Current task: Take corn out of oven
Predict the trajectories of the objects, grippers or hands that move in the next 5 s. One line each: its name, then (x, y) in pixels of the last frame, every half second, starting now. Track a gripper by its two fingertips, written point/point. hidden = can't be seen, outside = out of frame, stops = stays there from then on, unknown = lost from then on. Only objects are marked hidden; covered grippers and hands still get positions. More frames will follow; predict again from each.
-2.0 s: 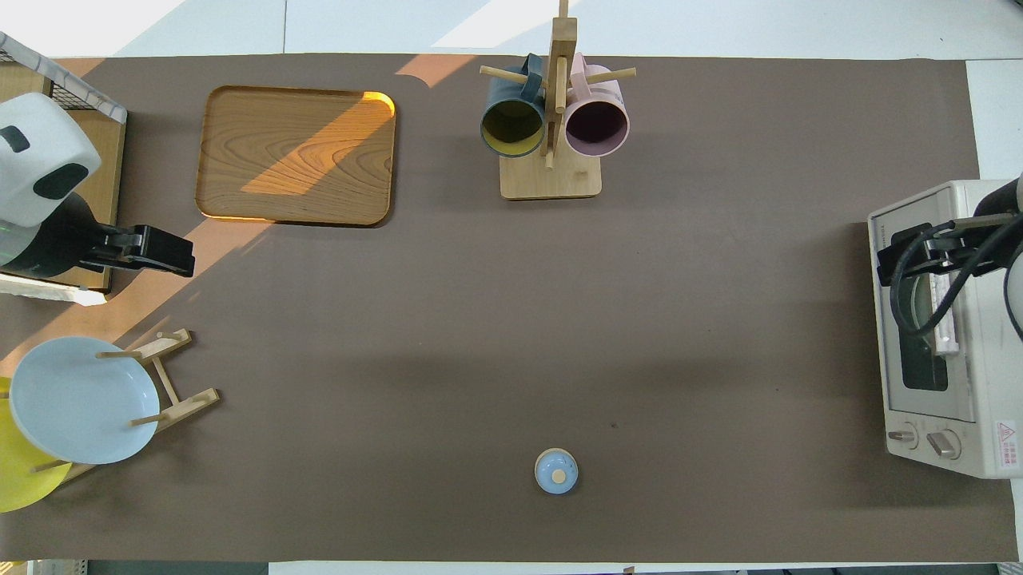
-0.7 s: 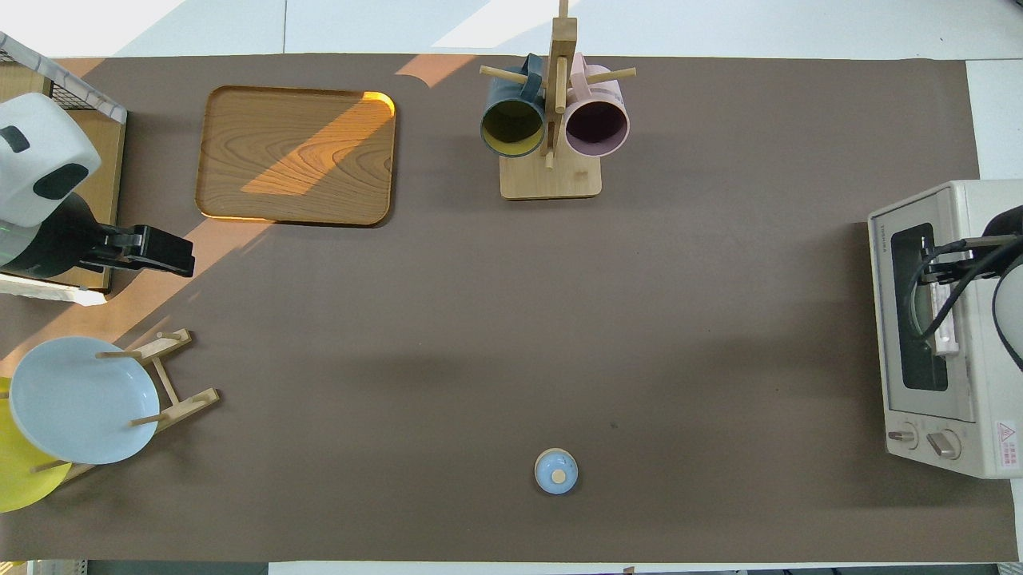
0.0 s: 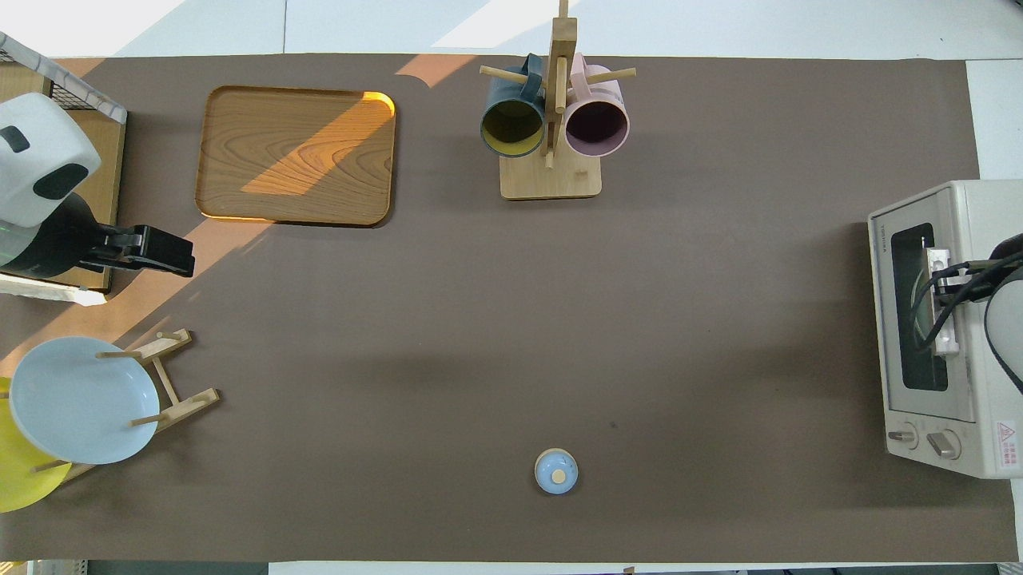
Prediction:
toaster oven door: (922, 305) (916, 305) (857, 308) (836, 312) stops
pale green plate: hidden hidden hidden hidden (940, 310) hidden hidden (904, 297) (870, 291) (814, 280) (591, 303)
yellow corn cob: hidden hidden hidden hidden (935, 315) hidden hidden (890, 305) (873, 302) hidden (612, 300)
robot's right gripper: (949, 297)/(949, 297) (940, 301)/(940, 301) (815, 298)/(815, 298) (777, 299)/(776, 299) (753, 296)/(752, 296) (794, 286)/(783, 285) (860, 302)/(812, 300) (849, 314)/(832, 314) (815, 306)/(812, 307) (719, 292)/(718, 292) (583, 295)/(581, 295)

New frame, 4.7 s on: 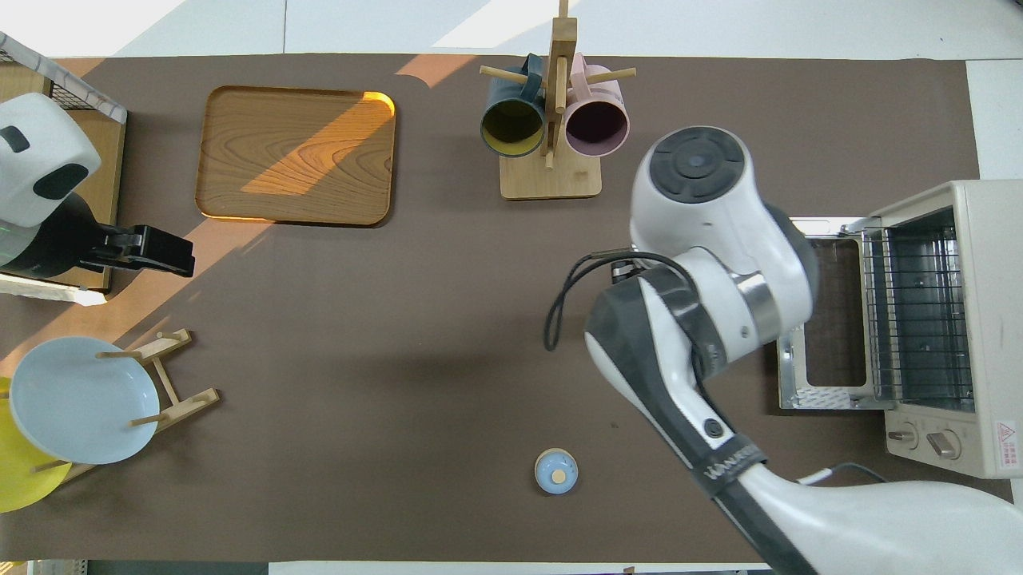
toaster oven door: (831, 313) (831, 313) (831, 313) (831, 313) (831, 313) (831, 313) (831, 313) (838, 311) (864, 308) (913, 305) (922, 305)
pale green plate: hidden (590, 304) (571, 312) (558, 318) stops
yellow corn cob: hidden (611, 301) (590, 311) (575, 318) stops
robot's left gripper: (183, 263)/(98, 260) (183, 263)/(98, 260) (183, 263)/(98, 260) (183, 265)/(98, 263) (186, 267)/(100, 264) (336, 279)/(257, 276) (497, 322)/(429, 328) (603, 353)/(543, 357) (613, 351)/(555, 350) (612, 340)/(555, 338) (604, 324)/(548, 323)
robot's right gripper: (663, 288)/(662, 288) (536, 301)/(534, 301) (512, 303)/(495, 299) (569, 273)/(560, 272) (688, 298)/(687, 298) (737, 314)/(736, 314) (764, 309)/(764, 309) (778, 306)/(777, 306) (840, 301)/(840, 301) (947, 300)/(946, 300) (952, 289)/(951, 289)

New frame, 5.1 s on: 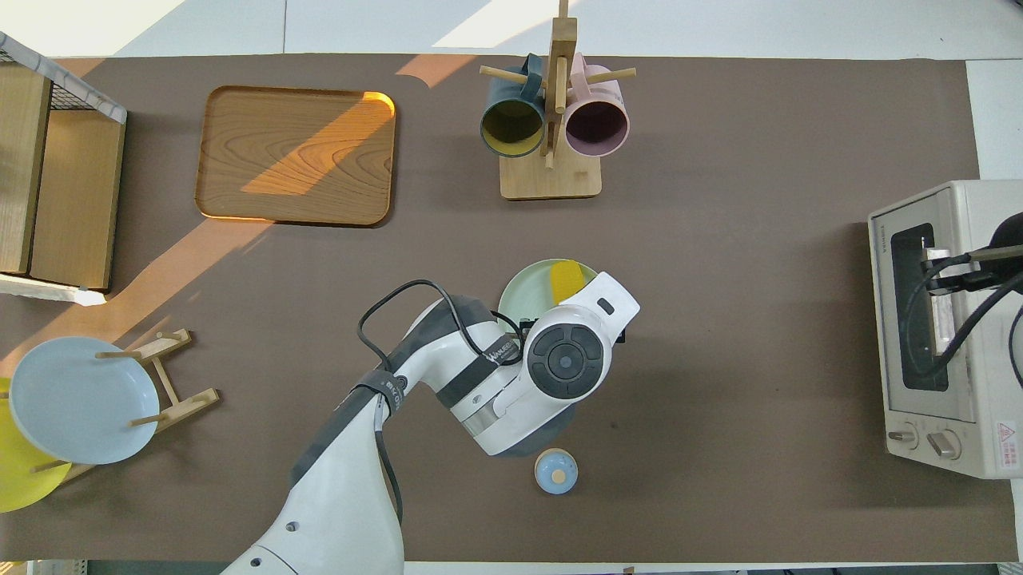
yellow corn cob: (575, 318) (575, 316) (517, 281) (378, 215) (285, 147) (290, 142) stops
robot's left gripper: (601, 321)/(545, 321) (589, 319)/(555, 319) (542, 290)/(507, 291) (388, 209)/(350, 210) (304, 147)/(269, 149) (307, 136)/(275, 139) (306, 133)/(251, 137) (248, 138)/(179, 143) (167, 219)/(75, 225) (210, 265)/(128, 272) (185, 253)/(98, 261)
robot's right gripper: (935, 285)/(934, 285) (910, 285)/(909, 285) (908, 277)/(858, 284) (936, 275)/(851, 284) (943, 275)/(857, 283) (945, 275)/(859, 282) (945, 274)/(859, 281) (946, 270)/(859, 277) (948, 266)/(861, 273) stops

